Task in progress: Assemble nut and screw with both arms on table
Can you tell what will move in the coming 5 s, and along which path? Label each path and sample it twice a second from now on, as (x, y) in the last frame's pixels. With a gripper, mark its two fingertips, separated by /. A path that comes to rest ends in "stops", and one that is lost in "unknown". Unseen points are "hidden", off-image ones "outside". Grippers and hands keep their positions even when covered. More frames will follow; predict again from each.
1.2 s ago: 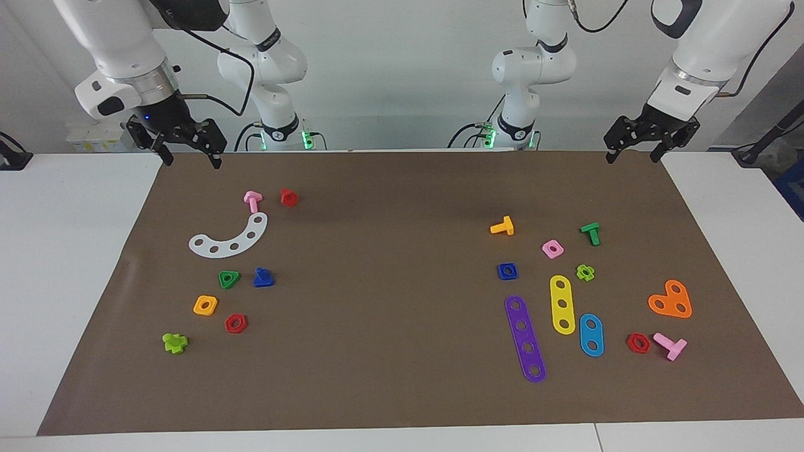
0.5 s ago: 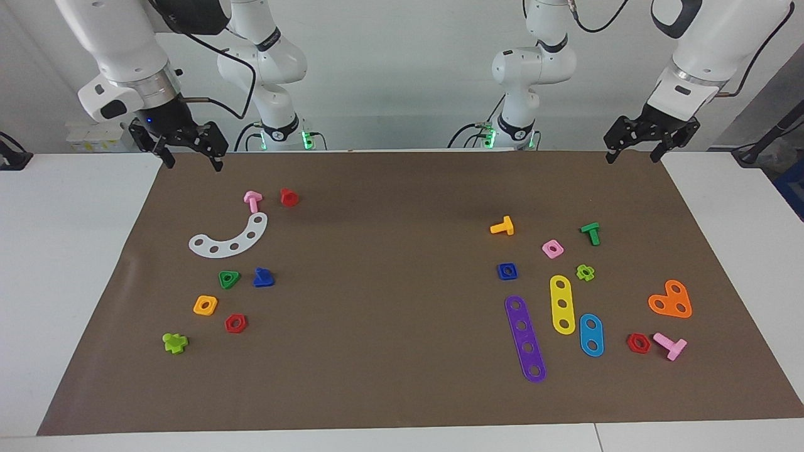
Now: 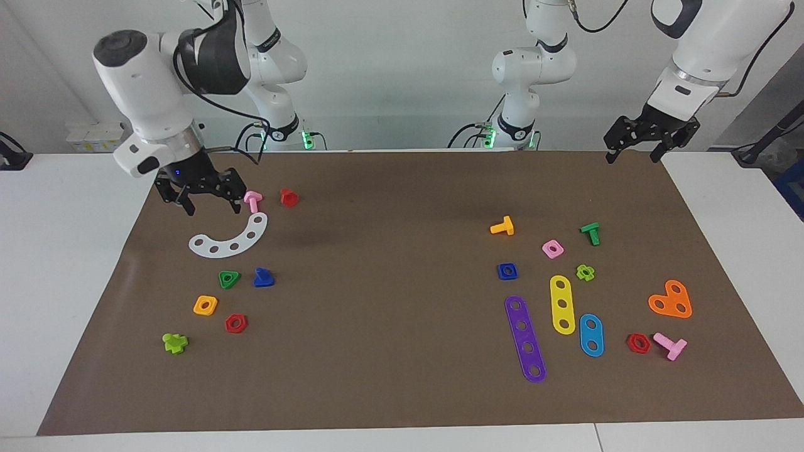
blue triangular-head screw: (263, 277) (263, 277) (263, 277) (263, 277) (263, 277) (287, 269) (324, 260) (394, 262) (410, 269) (422, 274) (422, 275)
blue square nut: (506, 271) (506, 271) (506, 271) (506, 271) (506, 271) (506, 271) (506, 271) (508, 271) (510, 273) (502, 274) (468, 274)
robot's left gripper: (613, 159)/(654, 158) (611, 159)/(652, 158) (592, 163)/(633, 164) (544, 212)/(580, 211) (520, 257)/(549, 255) (492, 267)/(516, 266) (497, 271)/(521, 270) (496, 272)/(518, 271) (501, 273)/(517, 273) (501, 276)/(518, 275) (466, 278)/(483, 278)
robot's right gripper: (193, 212)/(236, 211) (215, 267)/(255, 261) (245, 283)/(272, 277) (252, 281)/(269, 277) (257, 280)/(265, 278) (258, 279)/(265, 278) (321, 259)/(329, 258) (389, 262)/(397, 261) (418, 271)/(425, 271) (416, 275)/(429, 273) (384, 264)/(421, 263)

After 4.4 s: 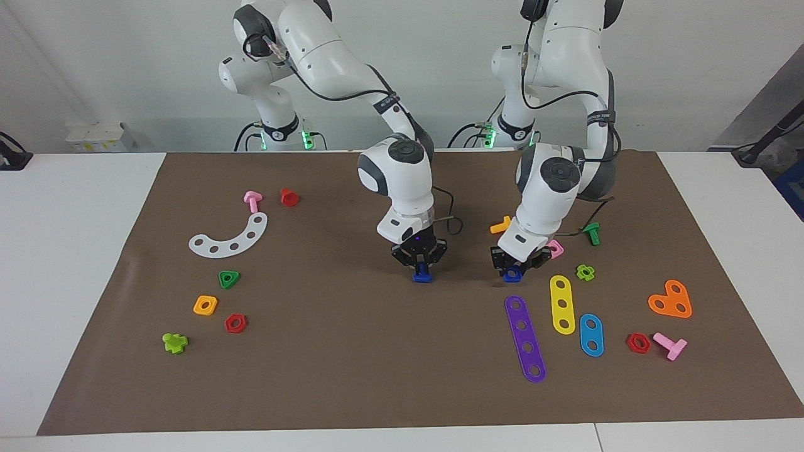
blue square nut: (511, 274) (477, 274) (446, 273) (431, 270) (429, 270) stops
robot's left gripper: (502, 274)/(519, 274) (478, 279)/(494, 278) (430, 274)/(447, 273) (421, 271)/(438, 270) (419, 269)/(436, 268) (415, 266)/(431, 265) (413, 265)/(429, 264) (411, 268)/(437, 265) (464, 272)/(499, 264) (559, 236)/(597, 236) (588, 204)/(626, 204)
robot's right gripper: (418, 275)/(426, 274) (400, 270)/(435, 268) (328, 249)/(368, 250) (226, 220)/(270, 225) (179, 175)/(223, 183) (159, 156)/(203, 163) (161, 164)/(207, 168) (153, 167)/(199, 170) (156, 168)/(202, 171) (157, 167)/(203, 170) (160, 162)/(206, 164)

